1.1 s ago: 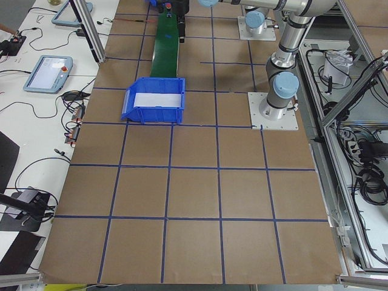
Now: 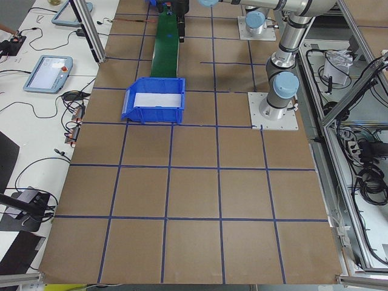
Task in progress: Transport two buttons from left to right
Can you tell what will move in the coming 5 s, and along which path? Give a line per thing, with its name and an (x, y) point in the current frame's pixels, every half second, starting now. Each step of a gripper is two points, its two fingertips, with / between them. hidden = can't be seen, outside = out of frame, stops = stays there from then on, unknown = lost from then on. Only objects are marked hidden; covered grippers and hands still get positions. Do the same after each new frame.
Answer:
robot's right gripper: (174, 6)/(162, 7) (174, 6)/(162, 7) (174, 6)/(162, 7) (171, 7)/(166, 7) outside outside outside outside outside outside outside

